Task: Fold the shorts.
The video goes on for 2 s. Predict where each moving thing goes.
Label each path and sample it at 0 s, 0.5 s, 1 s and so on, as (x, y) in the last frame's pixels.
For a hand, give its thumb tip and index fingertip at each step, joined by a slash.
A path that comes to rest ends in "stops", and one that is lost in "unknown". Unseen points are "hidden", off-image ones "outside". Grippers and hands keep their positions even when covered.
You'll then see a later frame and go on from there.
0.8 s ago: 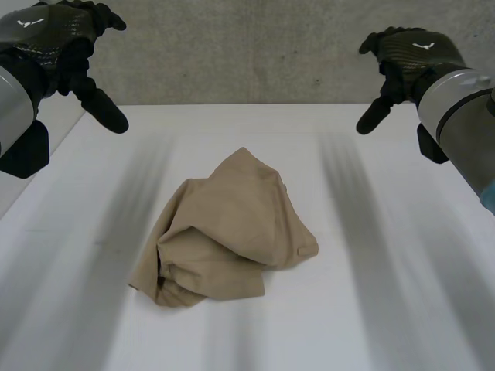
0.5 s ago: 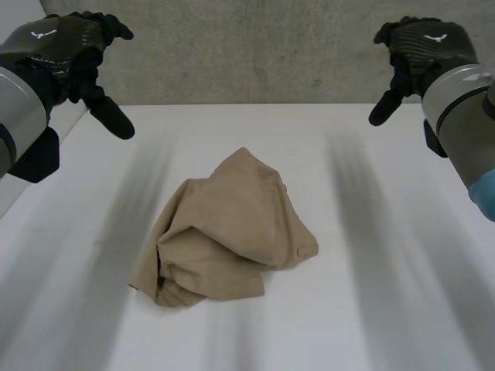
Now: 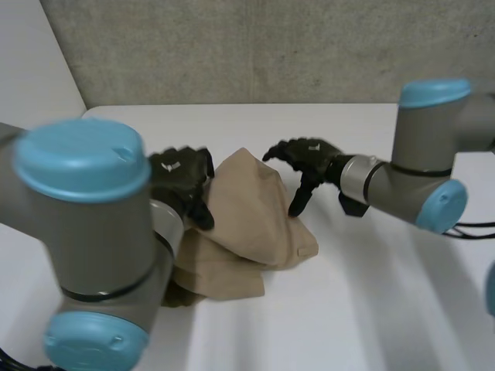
khaki shorts: (224, 230) (230, 124) (230, 186) (230, 211) (230, 211)
left black-gloved robot hand: (210, 226)/(210, 174) (172, 71)/(169, 48) (182, 185)/(192, 133) (160, 264)/(172, 200) (124, 310)/(132, 244)
right black-gloved robot hand: (292, 214)/(264, 159) (306, 63)/(303, 37) (325, 197)/(302, 146) (332, 262)/(293, 202) (333, 278)/(281, 220)

